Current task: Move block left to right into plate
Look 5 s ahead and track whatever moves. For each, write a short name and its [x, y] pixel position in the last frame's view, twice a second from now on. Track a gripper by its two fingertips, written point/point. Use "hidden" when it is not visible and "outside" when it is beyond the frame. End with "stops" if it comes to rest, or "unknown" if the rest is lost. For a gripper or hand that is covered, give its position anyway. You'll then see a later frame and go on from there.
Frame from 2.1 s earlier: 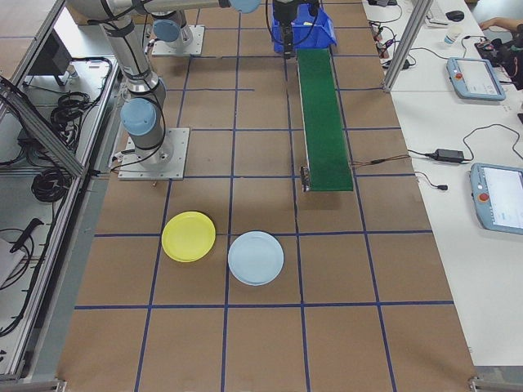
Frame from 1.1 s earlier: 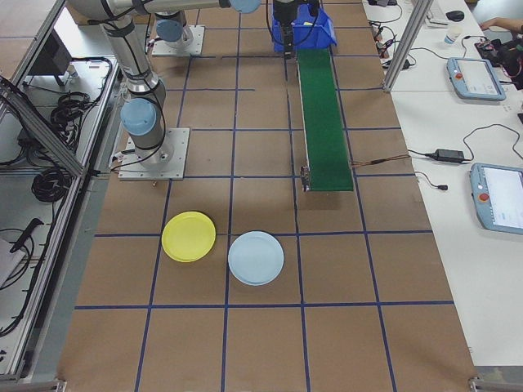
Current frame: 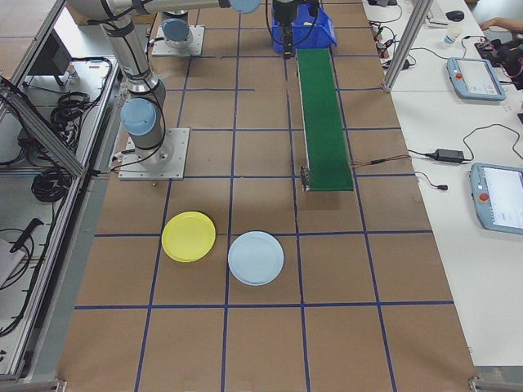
purple cube: hidden hidden hidden hidden hidden hidden hidden [320, 21] [319, 41] [319, 54] [320, 59]
robot's left gripper: [294, 4]/[291, 13] [294, 11]/[289, 19] [296, 17]/[291, 25] [292, 23]/[288, 31] [288, 32]/[287, 34] [300, 12]/[299, 15] outside [323, 23]/[324, 25] [319, 36]/[321, 42] [316, 33]/[319, 40] [314, 6]/[315, 17]

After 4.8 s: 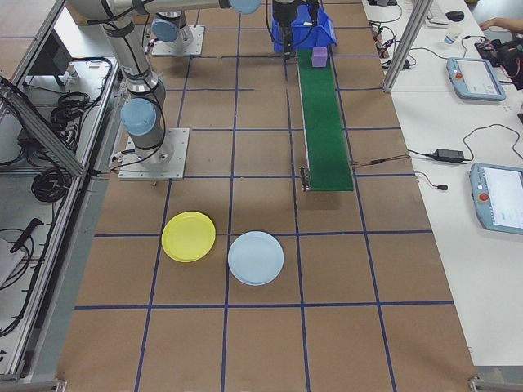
purple cube: [320, 57] [320, 62] [321, 66] [321, 71] [322, 76] [323, 82] [324, 87] [325, 92] [325, 98] [326, 103] [327, 109]
robot's left gripper: [315, 15]/[317, 25] [312, 2]/[312, 13] [313, 8]/[310, 19] [314, 15]/[309, 25] [313, 18]/[306, 28] [311, 24]/[304, 32] [312, 21]/[305, 30] [312, 19]/[305, 27] [311, 21]/[304, 29] stops
robot's right gripper: [284, 42]/[287, 59] [284, 42]/[287, 59] [284, 42]/[287, 59] [284, 43]/[287, 60] [283, 44]/[286, 62] [283, 45]/[286, 62] [283, 45]/[286, 63] [283, 45]/[286, 62] [284, 45]/[286, 63] [291, 59]/[293, 77] [316, 96]/[318, 114]

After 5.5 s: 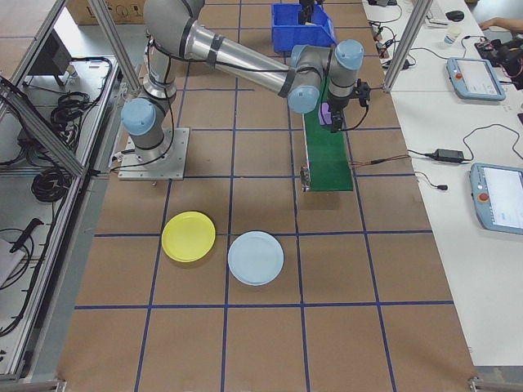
purple cube: [328, 114] [329, 121] [330, 126] [330, 131] [330, 139] [324, 165] [309, 195] [264, 236] [256, 245] stops
yellow cube: hidden hidden [318, 13] [319, 23] [320, 33] [320, 44] [320, 53] [321, 59] [322, 64] [323, 68] [323, 72]
robot's left gripper: [310, 27]/[306, 32] [312, 25]/[308, 30] [319, 0]/[316, 5] [318, 7]/[316, 11] [319, 31]/[316, 35] [319, 35]/[316, 43] [316, 22]/[313, 31] outside outside outside outside
robot's right gripper: [334, 113]/[336, 132] [340, 110]/[342, 131] [331, 112]/[332, 132] [332, 114]/[333, 133] [334, 133]/[335, 138] [343, 152]/[344, 157] [302, 201]/[303, 207] [261, 225]/[260, 249] [259, 232]/[257, 257] [266, 220]/[263, 245] [307, 167]/[307, 190]

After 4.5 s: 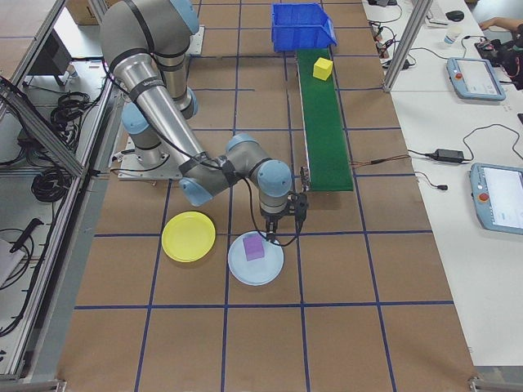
yellow cube: [323, 69] [324, 72] hidden hidden hidden hidden [327, 103] [327, 105] [328, 110] [329, 115] [328, 121]
robot's right gripper: [269, 217]/[266, 243] [311, 161]/[310, 183] [334, 113]/[334, 134] [339, 103]/[338, 125] [340, 103]/[337, 125] [340, 100]/[336, 122] [340, 100]/[336, 121] [340, 100]/[335, 122] [339, 101]/[334, 122] [337, 104]/[332, 125] [336, 109]/[332, 127]

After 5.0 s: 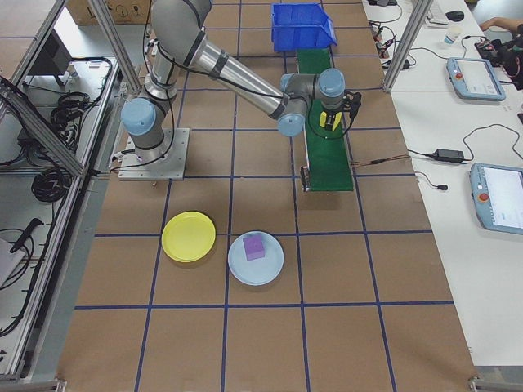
yellow cube: [329, 120] [318, 132] [305, 146] [262, 175] [219, 205] [190, 225] stops
robot's right gripper: [336, 108]/[332, 127] [335, 127]/[335, 132] [317, 143]/[316, 147] [264, 184]/[263, 189] [203, 217]/[200, 223] [195, 212]/[181, 236] [203, 210]/[189, 233] [249, 162]/[241, 183] [278, 88]/[270, 103] [275, 42]/[270, 58] [274, 39]/[271, 55]

